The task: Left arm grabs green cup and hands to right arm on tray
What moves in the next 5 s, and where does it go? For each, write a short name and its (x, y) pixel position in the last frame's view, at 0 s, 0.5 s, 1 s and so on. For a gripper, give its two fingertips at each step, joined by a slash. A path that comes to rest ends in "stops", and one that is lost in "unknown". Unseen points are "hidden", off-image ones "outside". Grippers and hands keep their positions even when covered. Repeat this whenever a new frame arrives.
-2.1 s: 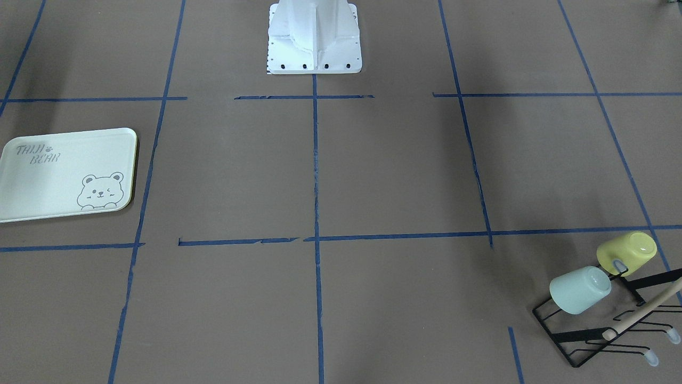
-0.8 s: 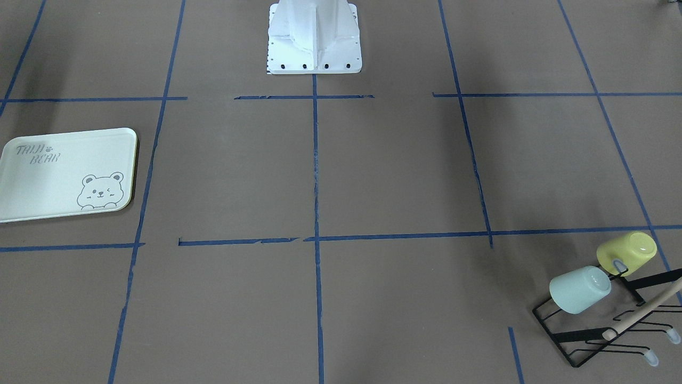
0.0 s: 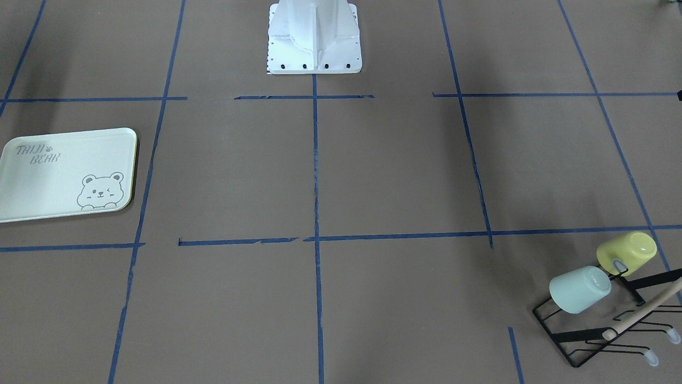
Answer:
robot's left gripper: outside/(680, 99) outside/(667, 113) (658, 161)/(617, 153) (633, 227)/(587, 219) (632, 260)/(589, 261) (631, 272)/(589, 278) (622, 283)/(579, 288) (615, 282)/(572, 287) (613, 281)/(571, 286) (608, 280)/(567, 284) (598, 281)/(568, 285)

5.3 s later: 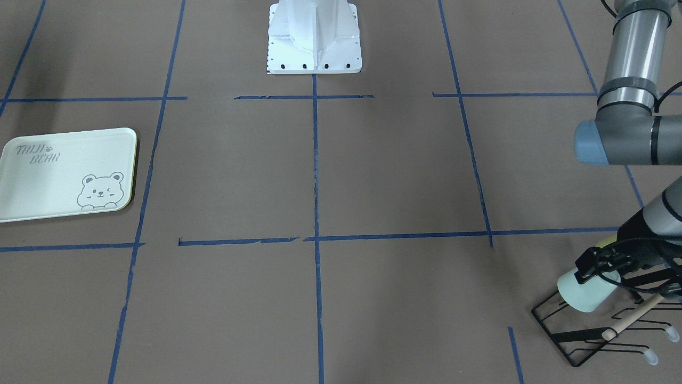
pale green cup: (588, 288) (599, 258) (575, 232) (489, 206) (414, 185) (355, 168) (322, 136) (301, 97) (280, 58) (277, 44) (275, 33)
robot's left gripper: (610, 276)/(580, 279) (624, 247)/(593, 249) (610, 219)/(578, 220) (509, 191)/(480, 192) (429, 176)/(402, 172) (371, 165)/(348, 158) (332, 134)/(314, 124) (310, 98)/(296, 86) (295, 60)/(285, 43) (292, 41)/(285, 23) (291, 36)/(284, 19)
robot's right gripper: outside outside outside outside outside (72, 132)/(47, 143) (130, 96)/(116, 116) (151, 48)/(150, 78) (167, 7)/(176, 43) outside/(219, 2) outside

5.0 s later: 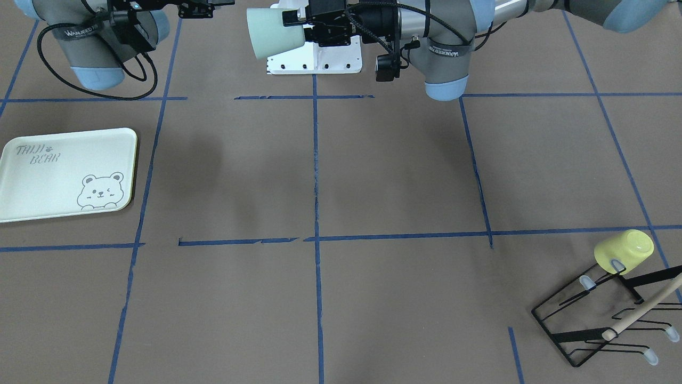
pale green cup: (275, 32) (272, 26) (270, 20) (268, 16) (267, 15) (266, 13) (262, 15) (258, 19) (243, 32) (175, 84) (107, 136)
robot's left gripper: (291, 35)/(284, 19) (288, 25)/(281, 13) (285, 20)/(278, 8) (283, 18)/(276, 6) (281, 16)/(273, 4) (281, 16)/(273, 5) (284, 19)/(275, 5) (288, 19)/(278, 2) (289, 18)/(280, 0) (296, 34)/(289, 17) (328, 96)/(314, 84)
robot's right gripper: outside outside/(237, 14) outside/(237, 14) outside/(245, 11) outside/(251, 13) outside/(256, 1) outside outside (238, 11)/(238, 12) (176, 51)/(177, 52) (99, 122)/(99, 123)

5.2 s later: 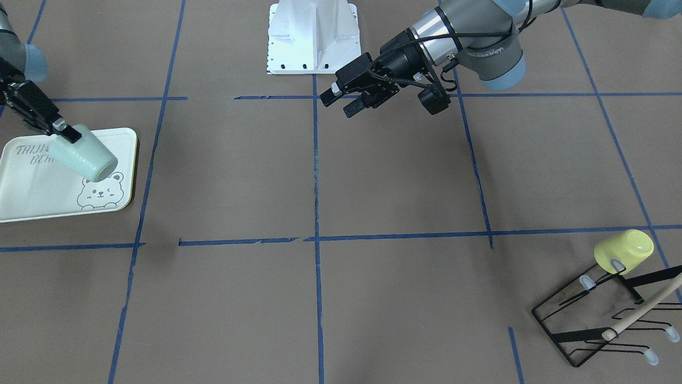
pale green cup: (84, 154) (27, 179) (36, 179) (43, 171) (47, 164) (59, 169) stops
robot's left gripper: (344, 113)/(324, 101) (415, 145)/(380, 137) (495, 139)/(451, 134) (516, 132)/(470, 127) (518, 127)/(472, 121) (519, 121)/(473, 115) (519, 120)/(474, 114) (540, 122)/(494, 117) (615, 117)/(567, 108) outside/(672, 94) outside
robot's right gripper: (78, 140)/(78, 141) (21, 172)/(20, 172) (43, 172)/(41, 173) (55, 166)/(54, 166) (59, 157)/(57, 157) (68, 160)/(65, 160) (74, 160)/(47, 162) (34, 148)/outside outside outside outside

